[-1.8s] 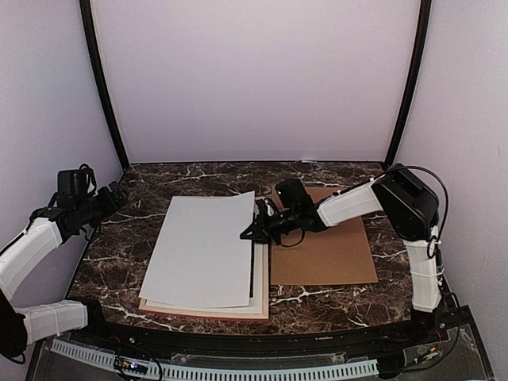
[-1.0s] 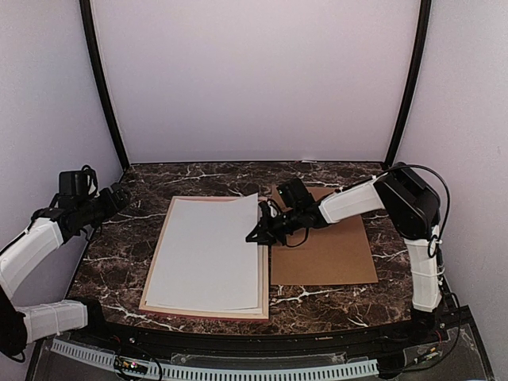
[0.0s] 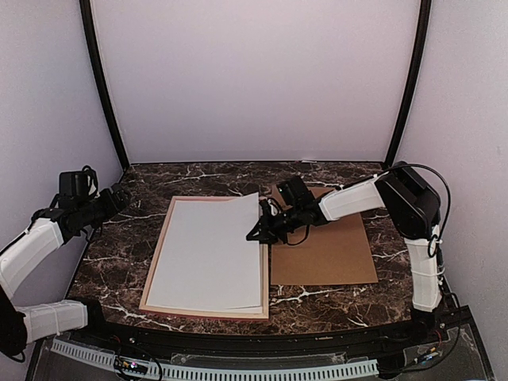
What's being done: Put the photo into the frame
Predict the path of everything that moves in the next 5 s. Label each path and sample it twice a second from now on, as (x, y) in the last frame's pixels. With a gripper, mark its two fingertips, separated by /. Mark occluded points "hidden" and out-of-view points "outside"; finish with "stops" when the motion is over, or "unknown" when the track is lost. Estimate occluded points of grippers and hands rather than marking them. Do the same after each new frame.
white photo sheet: (210, 251) (211, 252) (211, 253) (212, 253) (212, 253) (212, 253) (209, 252) (203, 252) (202, 252) (200, 252) (196, 252)
wooden picture frame: (212, 253) (212, 253) (212, 253) (212, 253) (212, 253) (212, 253) (209, 252) (203, 252) (202, 252) (200, 252) (196, 252)
brown backing board: (318, 233) (318, 233) (318, 233) (318, 233) (318, 233) (318, 233) (318, 233) (318, 233) (318, 233) (315, 231) (311, 219)
robot's left gripper: (110, 212)/(130, 194) (111, 213)/(132, 196) (128, 217)/(151, 204) (174, 213)/(199, 207) (244, 215)/(271, 218) (276, 234)/(303, 241) (270, 236)/(297, 243) (266, 237)/(293, 243) (272, 240)/(299, 242) (268, 238)/(296, 238) (263, 238)/(291, 237)
robot's right gripper: (248, 238)/(250, 240) (247, 235)/(256, 240) (267, 218)/(282, 224) (333, 223)/(352, 230) (354, 225)/(374, 232) (356, 232)/(375, 239) (357, 230)/(376, 237) (355, 233)/(374, 240) (350, 231)/(366, 238) (351, 226)/(364, 234) (350, 199)/(356, 206)

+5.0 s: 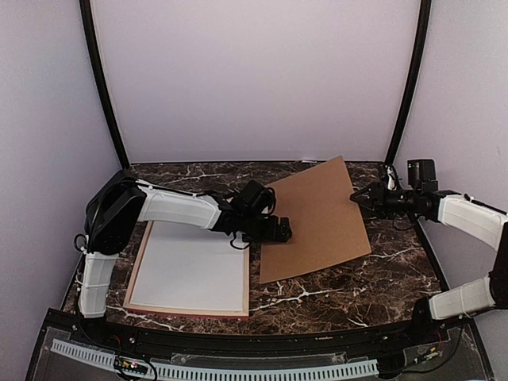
brown backing board: (310, 218) (304, 214) (302, 206) (294, 204) (272, 207) (275, 214) (288, 223) (302, 229) (295, 225) (273, 219) (270, 226)
robot's left gripper: (264, 238)/(292, 237) (274, 231)/(301, 228) (275, 225)/(302, 222) (260, 196)/(285, 188) (248, 185)/(268, 169) (248, 185)/(265, 170) (253, 201)/(264, 195) (267, 214)/(269, 213) (255, 201)/(255, 200) (230, 198)/(230, 197) (225, 208)/(225, 207)
robot's right gripper: (350, 198)/(356, 205) (339, 184)/(343, 191) (313, 167)/(316, 174) (297, 167)/(301, 175) (295, 169)/(299, 177) (292, 183)/(297, 192) (291, 189)/(297, 197) (296, 196)/(303, 204) (321, 197)/(335, 204) (324, 218)/(341, 224) (314, 229)/(324, 236)

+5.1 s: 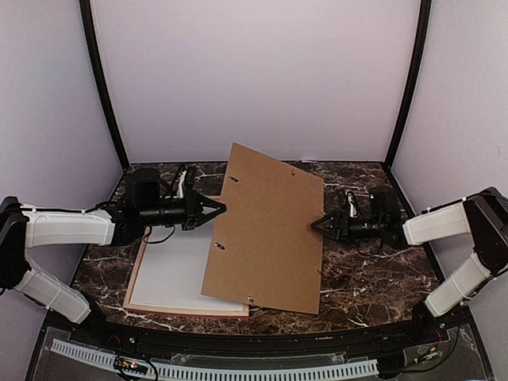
brown backing board: (269, 228) (268, 227) (267, 227) (266, 226) (267, 224) (268, 223) (270, 223) (273, 223) (275, 214) (277, 205) (278, 208)
robot's left gripper: (224, 209)/(225, 209) (224, 208)/(224, 207) (221, 210)/(221, 210) (215, 206)/(215, 205) (215, 205)/(215, 204) (214, 207)/(214, 207) (213, 213)/(214, 213) (209, 230)/(212, 220) (167, 208)/(185, 197) (136, 230)/(159, 220) (144, 239)/(165, 229)
robot's right gripper: (312, 227)/(320, 233) (315, 224)/(320, 230) (318, 225)/(323, 229) (317, 220)/(321, 224) (315, 220)/(318, 224) (316, 213)/(317, 217) (318, 215)/(318, 216) (320, 212)/(320, 213) (326, 201)/(326, 201) (326, 190)/(326, 190) (328, 192)/(328, 192)

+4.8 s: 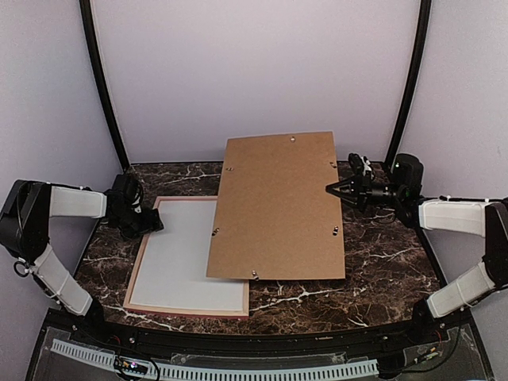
white photo sheet: (196, 252) (205, 253) (237, 252) stops
wooden picture frame: (195, 252) (205, 253) (237, 252) stops
brown backing board: (278, 206) (279, 210) (278, 223) (263, 243) (251, 242) (247, 244) (242, 244) (241, 246) stops
robot's left gripper: (140, 235)/(163, 226) (153, 244)/(174, 233) (181, 245)/(201, 234) (178, 230)/(200, 221) (172, 228)/(194, 217) (172, 228)/(193, 217) (172, 229)/(193, 218) (173, 229)/(194, 219) (174, 229)/(195, 219) (177, 233)/(197, 222) (178, 235)/(197, 223)
robot's right gripper: (327, 190)/(327, 190) (328, 195)/(328, 195) (323, 206)/(323, 206) (304, 222)/(304, 222) (292, 220)/(292, 220) (287, 223)/(287, 223) (282, 224)/(282, 224) (279, 224)/(279, 224) (278, 226)/(278, 226) stops

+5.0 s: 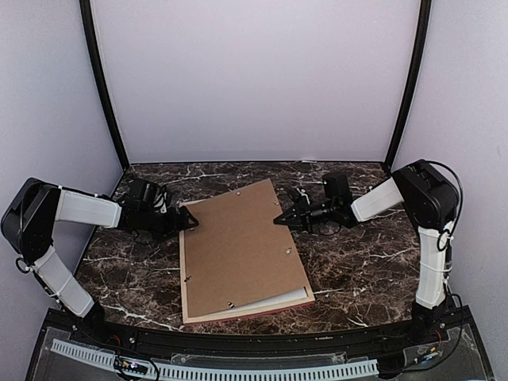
robot's left gripper: (178, 234)/(197, 223) (178, 234)/(197, 223) (171, 237)/(194, 228) (177, 242)/(200, 235) (187, 257)/(211, 252) (173, 255)/(200, 250) (173, 260)/(201, 254) (179, 263)/(205, 257) (179, 263)/(206, 257) (180, 262)/(206, 257) (177, 243)/(206, 240)
robot's right gripper: (275, 223)/(275, 223) (274, 224)/(274, 224) (274, 225)/(274, 226) (274, 229)/(276, 232) (273, 229)/(275, 232) (271, 230)/(274, 234) (268, 230)/(272, 235) (268, 231)/(273, 236) (267, 230)/(274, 236) stops

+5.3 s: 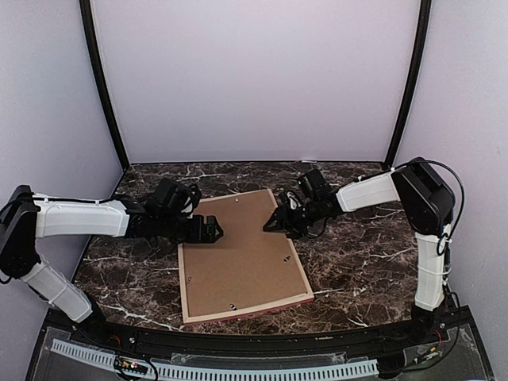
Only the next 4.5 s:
wooden picture frame: (237, 251) (237, 251) (237, 251) (237, 251) (237, 251) (238, 251) (238, 251) (244, 252) (254, 255) (253, 255)
brown backing board: (237, 251) (237, 251) (237, 251) (237, 251) (237, 251) (238, 251) (238, 251) (244, 252) (254, 255) (253, 255)
robot's left gripper: (196, 237)/(222, 234) (215, 247)/(240, 245) (215, 248)/(240, 245) (211, 248)/(236, 245) (207, 251)/(233, 247) (196, 238)/(224, 236) (168, 227)/(195, 222) (167, 234)/(195, 230) (182, 226)/(208, 225) (190, 223)/(215, 224)
robot's right gripper: (264, 230)/(275, 236) (264, 230)/(275, 236) (266, 230)/(278, 234) (269, 229)/(281, 232) (277, 218)/(291, 221) (283, 229)/(295, 230) (282, 233)/(291, 233) (293, 237)/(297, 238) (306, 247)/(310, 248) (303, 246)/(307, 247)

